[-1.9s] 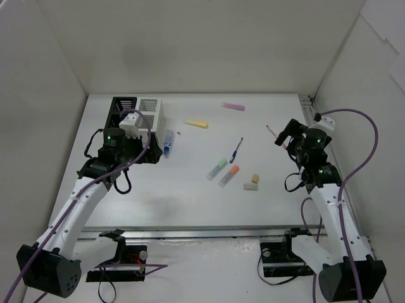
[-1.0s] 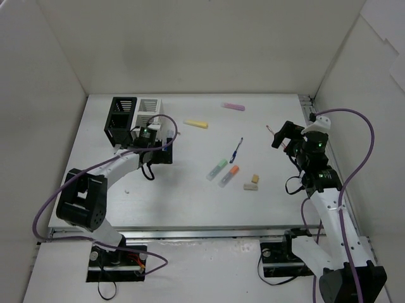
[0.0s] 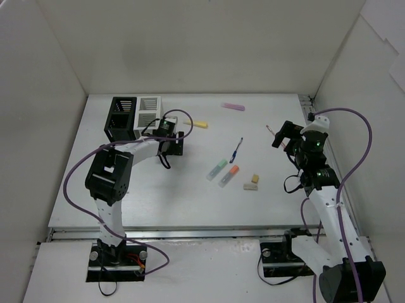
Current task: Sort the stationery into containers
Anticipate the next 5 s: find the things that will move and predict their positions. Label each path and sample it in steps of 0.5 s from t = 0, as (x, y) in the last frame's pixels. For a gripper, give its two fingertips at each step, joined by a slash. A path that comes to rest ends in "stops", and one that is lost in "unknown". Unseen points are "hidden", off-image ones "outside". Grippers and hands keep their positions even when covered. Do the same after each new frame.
clear bottle with blue cap: (168, 143) hidden hidden hidden (147, 121) (145, 120) (141, 119) stops
robot's left gripper: (165, 151)/(180, 152) (169, 152)/(172, 152) (165, 156)/(168, 156) (156, 135)/(159, 135) (148, 138)/(151, 137) (145, 134)/(147, 133) (144, 130)/(148, 128) (131, 130)/(145, 121) (147, 118)/(169, 116) (173, 125)/(193, 127) (166, 126)/(185, 126)

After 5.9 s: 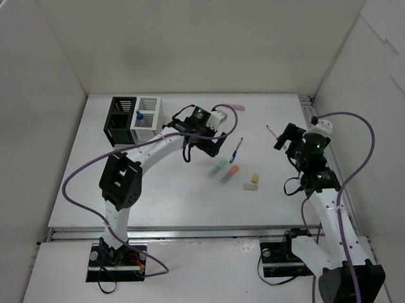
robot's left gripper: (202, 141)/(218, 152) (212, 156)/(226, 169) (215, 161)/(223, 168) (218, 163)/(220, 165) (189, 121)/(192, 122) (157, 88)/(160, 89) (152, 86)/(155, 86) (147, 100)/(155, 100) (149, 89)/(170, 96) (162, 116)/(178, 130) (155, 117)/(173, 132)
robot's right gripper: (280, 137)/(302, 145) (277, 142)/(298, 150) (277, 143)/(298, 151) (277, 143)/(298, 151) (277, 144)/(298, 151) (273, 141)/(294, 147) (268, 143)/(289, 148) (266, 141)/(287, 144) (253, 142)/(273, 142) (227, 162)/(247, 167) (228, 168)/(239, 173)

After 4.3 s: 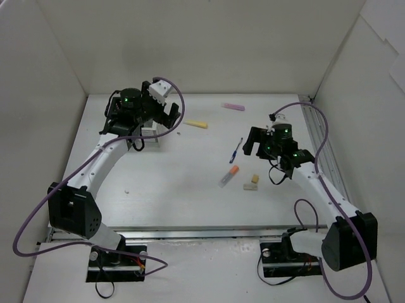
orange highlighter: (229, 176) (229, 176) (226, 176) (214, 170) (200, 164) (201, 161) (200, 160) hidden hidden (175, 133) (147, 85)
robot's left gripper: (162, 99)/(180, 113) (159, 119)/(175, 134) (153, 126)/(171, 140) (169, 135)/(184, 144) (183, 140)/(193, 146) (187, 148)/(193, 152) (194, 151)/(196, 152) (197, 148)/(198, 149) (197, 144)/(198, 145) (178, 130)/(179, 130) (145, 79)/(148, 79)
robot's right gripper: (243, 148)/(263, 151) (226, 163)/(244, 170) (230, 169)/(233, 170) (207, 154)/(210, 153) (190, 159)/(192, 156) (191, 155)/(193, 152) (189, 157)/(190, 153) (191, 152)/(193, 148) (189, 148)/(195, 140) (190, 145)/(207, 128) (209, 144)/(229, 130)

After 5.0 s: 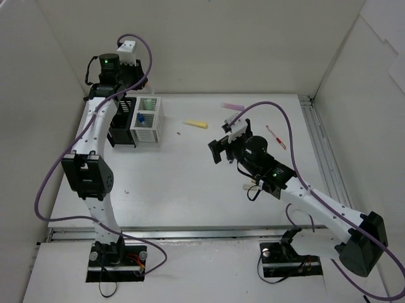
orange highlighter: (147, 85) (143, 102) (144, 105) (144, 105) (144, 105) (144, 105) (144, 105) (144, 105) (144, 105) (144, 105) hidden
robot's left gripper: (145, 79)/(148, 79) (143, 94)/(146, 94) (158, 94)/(174, 105) (198, 104)/(203, 122) (199, 112)/(205, 128) (201, 115)/(210, 127) (198, 120)/(208, 130) (191, 126)/(201, 134) (198, 131)/(200, 133) (182, 103)/(185, 104) (149, 88)/(152, 88)
robot's right gripper: (209, 144)/(230, 130) (229, 143)/(252, 134) (234, 148)/(257, 138) (234, 155)/(257, 145) (234, 156)/(256, 145) (237, 157)/(259, 146) (243, 158)/(265, 147) (244, 158)/(267, 148) (245, 158)/(267, 148) (245, 156)/(268, 148) (244, 155)/(267, 147)

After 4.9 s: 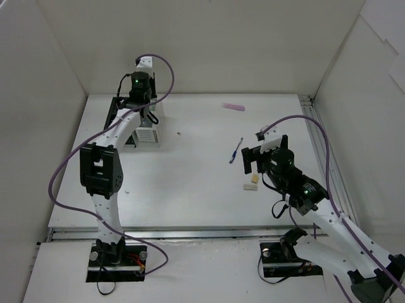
pink highlighter: (234, 107) (234, 107) (234, 107) (234, 107) (234, 107) (234, 107) (234, 107) (234, 107) (234, 113) hidden (227, 117)
robot's left gripper: (149, 85)/(152, 85) (144, 90)/(146, 90) (142, 100)/(145, 99) (136, 105)/(151, 99) (132, 98)/(152, 91) (126, 123)/(147, 118) (121, 126)/(144, 120) (120, 129)/(143, 124) (117, 130)/(140, 124) (111, 134)/(135, 128) (108, 136)/(133, 130)
robot's right gripper: (244, 155)/(267, 147) (245, 153)/(268, 146) (246, 153)/(269, 145) (244, 150)/(268, 143) (242, 133)/(265, 128) (245, 118)/(259, 107) (235, 112)/(247, 102) (228, 95)/(241, 95) (222, 103)/(234, 105) (213, 121)/(224, 118) (224, 116)/(238, 115)

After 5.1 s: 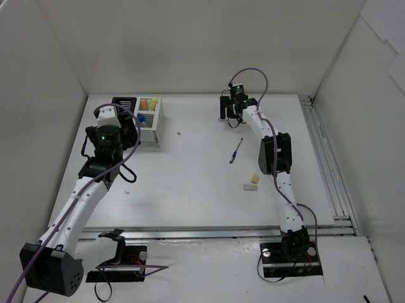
pink highlighter: (227, 117) (226, 116) hidden hidden (218, 131) (210, 132) (203, 135) hidden (199, 128) hidden (144, 102)
robot's left gripper: (108, 136)/(133, 131) (107, 137)/(131, 131) (100, 137)/(124, 130) (99, 138)/(123, 130) (116, 134)/(140, 134) (173, 130)/(186, 151) (194, 132)/(199, 154) (200, 138)/(201, 146) (199, 138)/(200, 140) (152, 91)/(154, 92) (146, 91)/(148, 91)
robot's right gripper: (223, 115)/(236, 115) (212, 111)/(226, 114) (216, 113)/(226, 117) (223, 116)/(225, 118) (225, 131)/(228, 130) (215, 134)/(217, 133) (202, 143)/(204, 144) (201, 144)/(202, 145) (200, 138)/(208, 142) (226, 120)/(241, 123) (241, 130)/(259, 134)

